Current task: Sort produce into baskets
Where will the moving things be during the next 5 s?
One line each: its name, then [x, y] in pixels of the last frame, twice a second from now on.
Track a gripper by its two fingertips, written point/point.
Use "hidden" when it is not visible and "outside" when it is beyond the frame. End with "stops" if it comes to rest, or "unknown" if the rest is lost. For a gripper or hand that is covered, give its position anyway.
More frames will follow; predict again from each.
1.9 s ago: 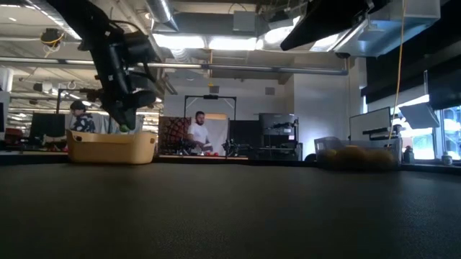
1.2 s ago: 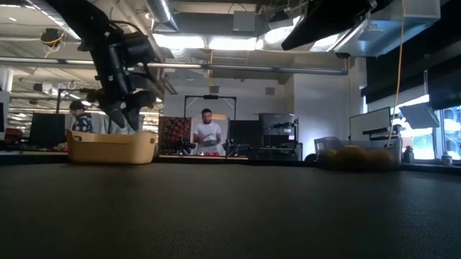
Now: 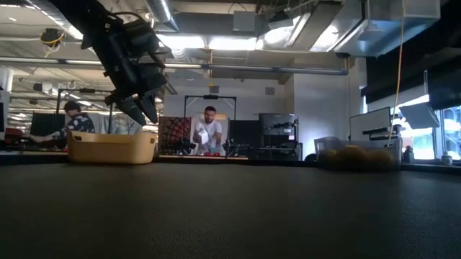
yellow lemon: hidden hidden hidden hidden hidden hidden hidden hidden [389, 100] [346, 108] [330, 110]
right gripper: outside outside outside outside outside outside outside outside [387, 108]/[392, 104] [341, 114]/[351, 110] [322, 113]/[335, 110]

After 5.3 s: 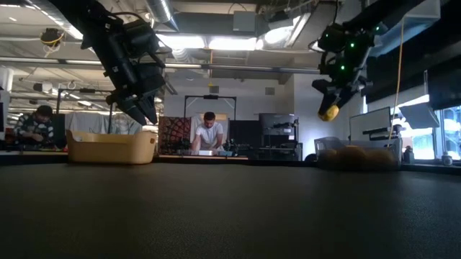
yellow lemon: [328, 112] [328, 135] [332, 141] [337, 142] [339, 142] [339, 142] [339, 142] [339, 142] [339, 142] [339, 142] hidden
right gripper: [320, 115]/[334, 112] [319, 140]/[333, 136] [324, 142]/[338, 139] [330, 124]/[345, 120] [346, 108]/[357, 104] [372, 96]/[376, 94] [408, 102]/[400, 97] [427, 122]/[407, 115] [447, 142]/[413, 132] [457, 155]/[431, 147] [460, 165]/[448, 162]

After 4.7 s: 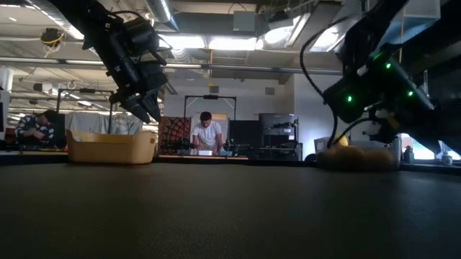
red chili pepper: hidden hidden hidden hidden hidden hidden hidden hidden hidden [420, 161] [376, 149]
left gripper: [149, 123]/[160, 121] [149, 123]/[160, 121] [149, 123]/[160, 121] [149, 123]/[160, 121] [154, 107]/[165, 103] [156, 102]/[166, 98] [157, 101]/[167, 95] [158, 99]/[168, 93] [158, 99]/[169, 93] [160, 98]/[170, 92] [164, 94]/[174, 87]
right gripper: [460, 160]/[439, 153] [460, 166]/[451, 162] [460, 167]/[457, 164] [460, 166]/[458, 163] [434, 155]/[449, 121] [437, 156]/[450, 125] [448, 161]/[454, 143] [459, 166]/[459, 161] [460, 167]/[460, 165] [436, 166]/[432, 164] [377, 155]/[372, 153]

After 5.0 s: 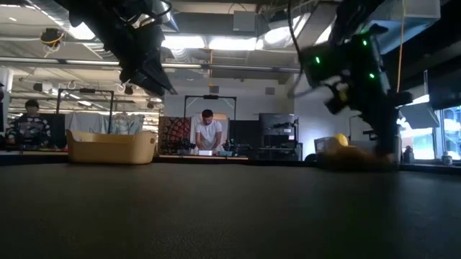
red chili pepper: [382, 152] [293, 117] [242, 74] [229, 48] [229, 37] [229, 33] [222, 34] [166, 43] [84, 23] hidden hidden
left gripper: [163, 95]/[173, 89] [181, 74]/[188, 62] [203, 54]/[204, 37] [216, 47]/[219, 32] [228, 43]/[229, 31] [233, 39]/[233, 31] [227, 39]/[226, 32] [168, 51]/[169, 39] [81, 30]/[86, 18] outside outside
right gripper: [383, 158]/[378, 155] [290, 123]/[288, 118] [237, 81]/[237, 75] [224, 55]/[225, 49] [224, 46]/[225, 38] [229, 46]/[232, 35] [262, 63]/[265, 45] [312, 118]/[317, 118] [325, 148]/[334, 152] [322, 148]/[330, 155] [330, 147]/[339, 152]

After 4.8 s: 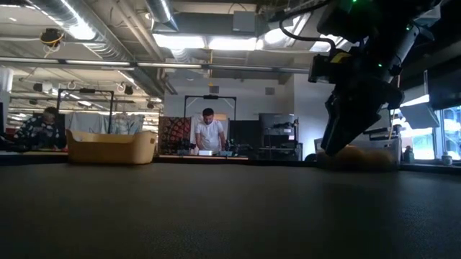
red chili pepper: hidden hidden hidden hidden hidden hidden hidden hidden hidden [333, 84] [322, 75]
left gripper: outside outside outside [102, 40]/[76, 32] [140, 37]/[110, 32] [152, 37]/[119, 32] [154, 38]/[121, 32] [156, 41]/[123, 35] [175, 32]/[138, 31] [218, 20]/[172, 26] [248, 22]/[207, 26]
right gripper: [322, 148]/[330, 155] [345, 144]/[358, 146] [368, 140]/[387, 136] [391, 136]/[416, 126] outside outside outside outside outside [335, 94]/[331, 85] [322, 85]/[318, 76]

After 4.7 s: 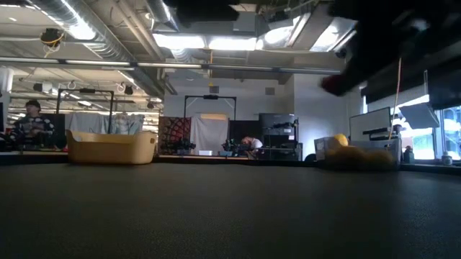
red chili pepper: [333, 84] [314, 69] [294, 53] [274, 38] [252, 27] [91, 21] hidden hidden hidden hidden hidden
left gripper: [238, 17]/[189, 24] [254, 25]/[219, 27] [269, 33]/[250, 30] [277, 38]/[270, 30] [255, 32]/[250, 21] [89, 28]/[89, 15] outside outside outside [50, 39]/[41, 29] [120, 61]/[130, 39]
right gripper: [335, 94]/[331, 85] [313, 79]/[310, 70] [292, 63]/[288, 55] [279, 51]/[277, 41] [302, 53]/[307, 32] [320, 84]/[326, 79] [327, 111]/[333, 114] [326, 113]/[332, 116] [326, 113]/[332, 116] [316, 92]/[321, 95] [307, 80]/[311, 83]

